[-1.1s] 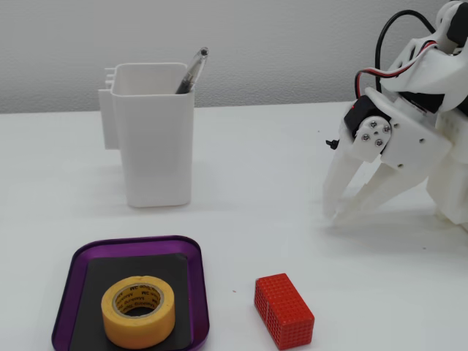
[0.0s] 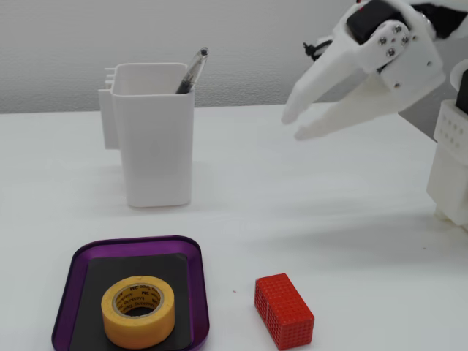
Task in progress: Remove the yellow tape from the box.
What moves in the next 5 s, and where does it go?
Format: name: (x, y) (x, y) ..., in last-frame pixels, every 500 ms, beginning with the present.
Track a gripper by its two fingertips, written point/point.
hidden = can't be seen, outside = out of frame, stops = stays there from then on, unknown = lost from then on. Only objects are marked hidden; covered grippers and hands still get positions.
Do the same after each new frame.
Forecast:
yellow tape roll: (138, 312) (138, 312) (138, 312) (139, 313) (144, 292) (169, 186) (195, 80) (234, 153) (273, 227) (281, 241) (281, 241)
gripper: (311, 121)/(309, 117) (236, 160)/(220, 145) (198, 251)/(184, 234) (185, 281)/(173, 261) (191, 296)/(187, 289) (153, 207)/(153, 206) (214, 89)/(214, 89) (285, 175)/(285, 174) (299, 197)/(296, 194) (303, 131)/(292, 116) (326, 163)/(319, 147)

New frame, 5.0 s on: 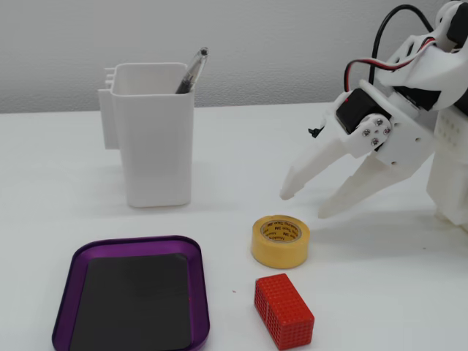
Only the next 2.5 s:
gripper: (326, 163)/(319, 147) (332, 178)/(329, 169) (334, 176)/(333, 176) stops

